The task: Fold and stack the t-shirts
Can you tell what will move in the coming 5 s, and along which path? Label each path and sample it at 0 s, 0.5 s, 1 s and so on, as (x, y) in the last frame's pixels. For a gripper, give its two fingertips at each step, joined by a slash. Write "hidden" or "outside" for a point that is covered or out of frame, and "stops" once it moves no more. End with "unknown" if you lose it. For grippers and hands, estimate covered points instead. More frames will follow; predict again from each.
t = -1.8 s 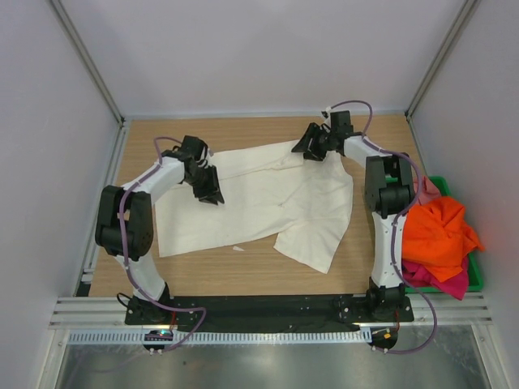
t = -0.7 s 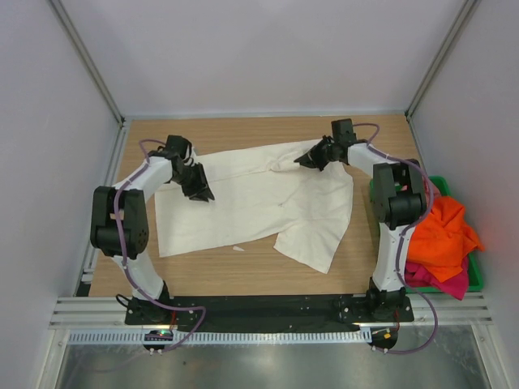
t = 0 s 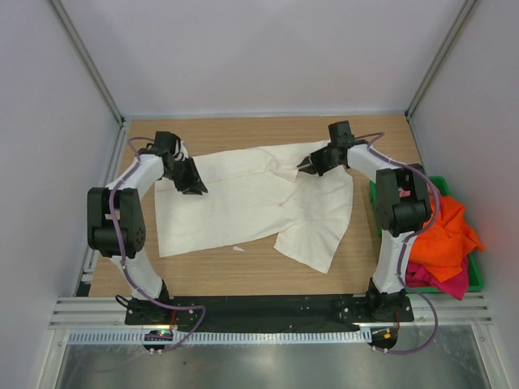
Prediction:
robot's left gripper: (203, 192)/(207, 191) (205, 189)/(209, 187) (206, 194)/(209, 192) (225, 194)/(231, 191) (270, 170)/(278, 169) (269, 159)/(280, 157) (271, 167)/(281, 165) (272, 169)/(278, 168) stops
robot's right gripper: (298, 167)/(300, 170) (290, 172)/(297, 181) (278, 168)/(280, 171) (277, 144)/(283, 161) (306, 161)/(313, 164) (300, 154)/(309, 156) (298, 158)/(305, 160) (298, 154)/(305, 156) (298, 152)/(300, 152) (293, 155)/(299, 158) (303, 154)/(303, 154)

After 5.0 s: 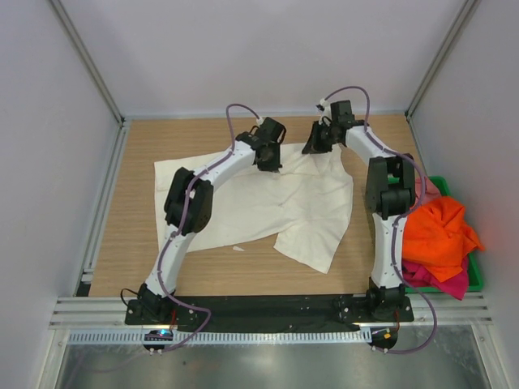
robot's left gripper: (276, 171)/(277, 171) (282, 175)/(282, 175) (279, 177)/(279, 177) (235, 183)/(247, 185) (182, 169)/(189, 165) (168, 180)/(171, 176) (171, 183)/(173, 180) (171, 187)/(173, 185) (171, 187)/(173, 185) (172, 187)/(172, 187) (168, 187)/(173, 181)
robot's right gripper: (304, 152)/(304, 152) (313, 168)/(313, 168) (317, 181)/(317, 181) (323, 191)/(335, 193) (331, 162)/(342, 166) (328, 151)/(338, 156) (328, 150)/(339, 155) (332, 149)/(340, 152) (331, 149)/(338, 153) (343, 145)/(343, 145) (344, 142)/(352, 150)

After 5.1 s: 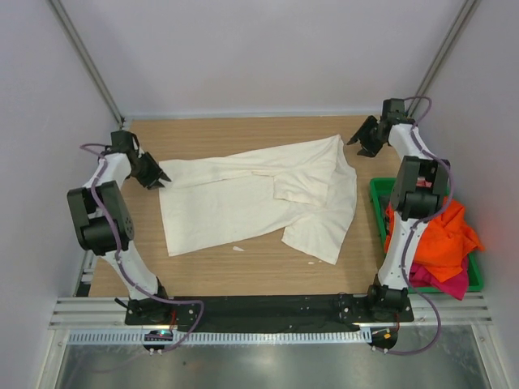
cream t-shirt: (264, 197) (264, 197) (264, 197) (264, 197) (264, 197) (264, 197) (264, 197) (264, 197) (264, 197) (264, 192) (263, 185)
robot's left gripper: (165, 185)/(170, 180) (163, 189)/(165, 187) (161, 189)/(165, 185) (162, 189)/(164, 186) (163, 188)/(163, 188) (163, 188)/(163, 188) (162, 186)/(162, 186) (162, 187)/(162, 187) (161, 184)/(161, 184) (161, 163)/(161, 163) (166, 152)/(166, 152)
robot's right gripper: (348, 144)/(357, 153) (319, 180)/(329, 185) (320, 185)/(331, 191) (316, 190)/(327, 196) (320, 198)/(326, 201) (321, 200)/(326, 203) (321, 204)/(326, 208) (322, 205)/(324, 206) (322, 170)/(322, 170) (322, 131)/(322, 131) (318, 86)/(318, 86)

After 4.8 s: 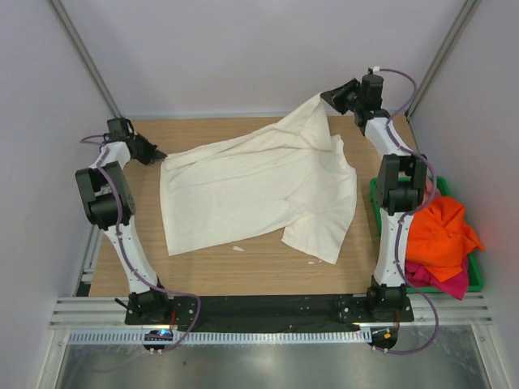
robot's left gripper: (165, 155)/(165, 155) (161, 138)/(161, 138) (156, 129)/(156, 129) (158, 138)/(158, 138) (158, 157)/(158, 157) (162, 176)/(162, 176) (162, 181)/(162, 181) (163, 185)/(163, 185) (162, 190)/(162, 190) (160, 192)/(163, 189) (161, 182)/(164, 178)
robot's right gripper: (321, 96)/(321, 96) (312, 90)/(312, 90) (319, 86)/(319, 86) (314, 105)/(314, 105) (318, 130)/(318, 130) (320, 148)/(320, 148) (329, 143)/(329, 143) (331, 153)/(331, 153) (331, 156)/(331, 156) (332, 171)/(332, 171) (330, 146)/(336, 152)

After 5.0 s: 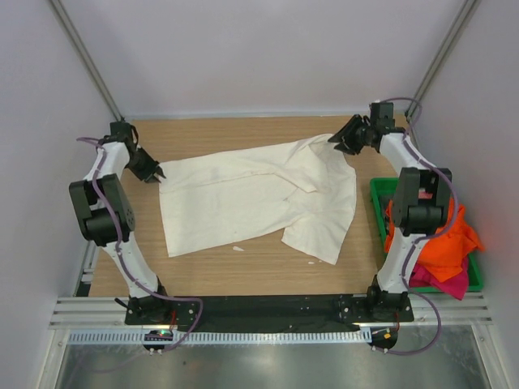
robot's left gripper: (162, 180)/(165, 177) (180, 178)/(181, 177) (180, 180)/(181, 180) stops
robot's right gripper: (330, 142)/(335, 148) (327, 142)/(331, 147) (330, 134)/(330, 134) (331, 121)/(333, 128) (326, 135)/(330, 139) (323, 148)/(327, 153) (319, 152)/(323, 155) (325, 158)/(325, 158) (327, 158)/(327, 158) (329, 147)/(334, 150) (325, 141)/(327, 142)

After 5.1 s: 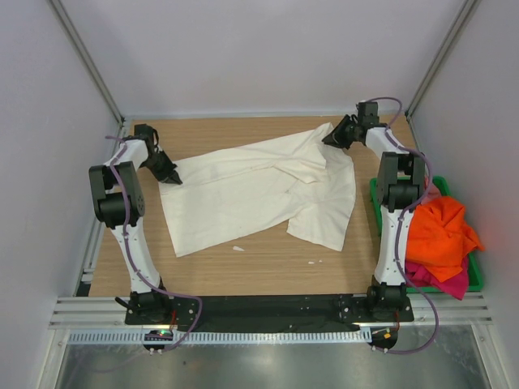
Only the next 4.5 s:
robot's left gripper: (180, 183)/(181, 183) (180, 183)/(181, 183) (181, 183)/(181, 183) (180, 183)/(181, 183) (180, 183)/(181, 183) (180, 183)/(181, 183) (180, 183)/(181, 183) (180, 183)/(180, 183) (176, 184)/(180, 181) (187, 190)/(192, 185)
robot's right gripper: (324, 141)/(325, 143) (322, 146)/(324, 149) (319, 146)/(323, 149) (323, 145)/(323, 145) (329, 145)/(329, 145) (329, 138)/(333, 141) (326, 125)/(330, 127) (327, 123)/(327, 123) (333, 122)/(341, 129) (289, 159)/(300, 160)

